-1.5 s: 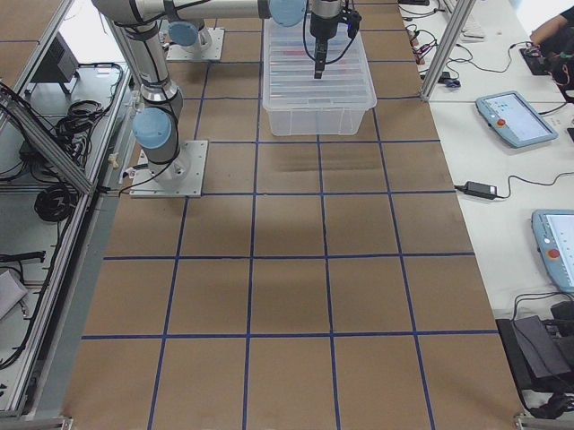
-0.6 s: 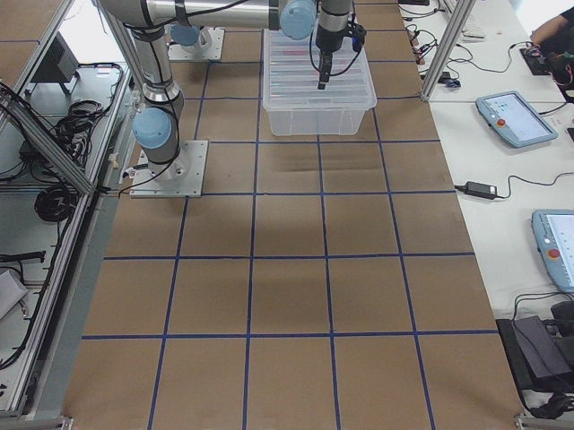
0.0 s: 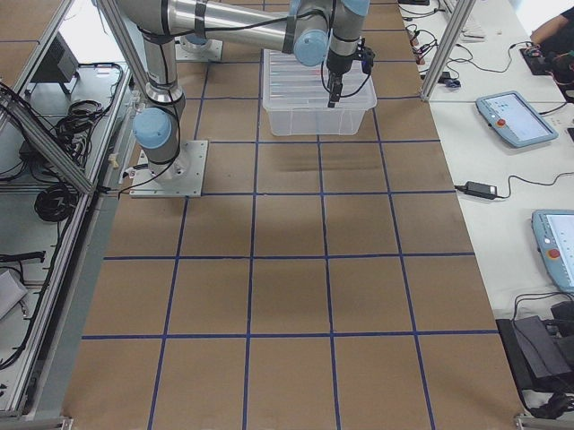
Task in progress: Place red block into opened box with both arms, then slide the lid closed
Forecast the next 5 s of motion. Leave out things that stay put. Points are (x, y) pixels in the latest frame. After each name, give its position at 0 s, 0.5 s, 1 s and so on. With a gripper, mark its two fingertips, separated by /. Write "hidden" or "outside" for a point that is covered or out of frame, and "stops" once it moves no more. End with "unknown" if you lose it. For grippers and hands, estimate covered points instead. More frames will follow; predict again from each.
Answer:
clear plastic lid: (316, 58) (316, 59) (316, 61) (316, 62) (317, 68) (317, 75) (318, 81) stops
red block: hidden hidden hidden hidden hidden hidden hidden hidden (310, 1) (310, 8) (308, 18)
left gripper: outside outside outside outside outside outside outside outside (311, 4)/(310, 0) (312, 10)/(311, 6) (314, 20)/(313, 15)
right gripper: (331, 107)/(331, 100) (331, 114)/(331, 107) (331, 121)/(330, 114) (331, 129)/(330, 122) (333, 137)/(332, 130) (336, 146)/(335, 139) (338, 154)/(337, 147) (339, 159)/(338, 151) stops

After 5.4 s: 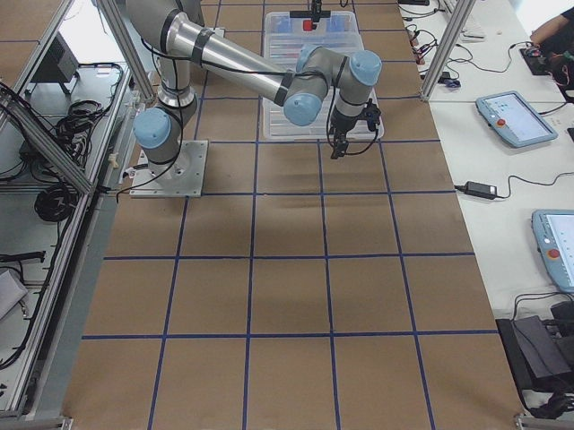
red block: (308, 25) (308, 31) (308, 37) hidden hidden hidden hidden hidden hidden hidden hidden
left gripper: (315, 27)/(314, 21) (316, 31)/(315, 26) (315, 34)/(314, 28) (316, 35)/(315, 30) (319, 36)/(318, 31) (323, 35)/(322, 31) (326, 21)/(325, 16) outside outside outside outside
right gripper: (335, 159)/(335, 151) (337, 160)/(336, 153) (337, 161)/(337, 154) (338, 163)/(338, 156) (340, 162)/(340, 155) (342, 158)/(342, 151) (341, 151)/(341, 143) (338, 145)/(338, 138) (335, 150)/(335, 142) (332, 161)/(331, 154) (329, 169)/(328, 162)

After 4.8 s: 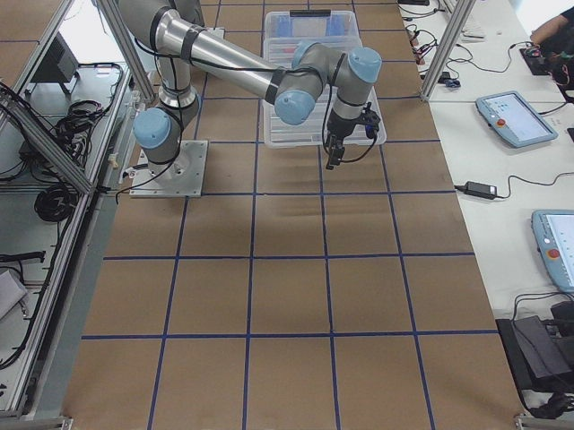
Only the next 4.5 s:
clear plastic lid: (320, 89) (320, 89) (320, 89) (320, 86) (319, 78) (317, 69) (317, 62) stops
right gripper: (330, 168)/(329, 161) (328, 171)/(327, 164) (326, 173)/(326, 165) (326, 168)/(326, 161) (326, 156)/(326, 149) (325, 145)/(325, 138) (324, 135)/(324, 128) (327, 128)/(327, 122) (330, 121)/(329, 115) (324, 91)/(323, 85)

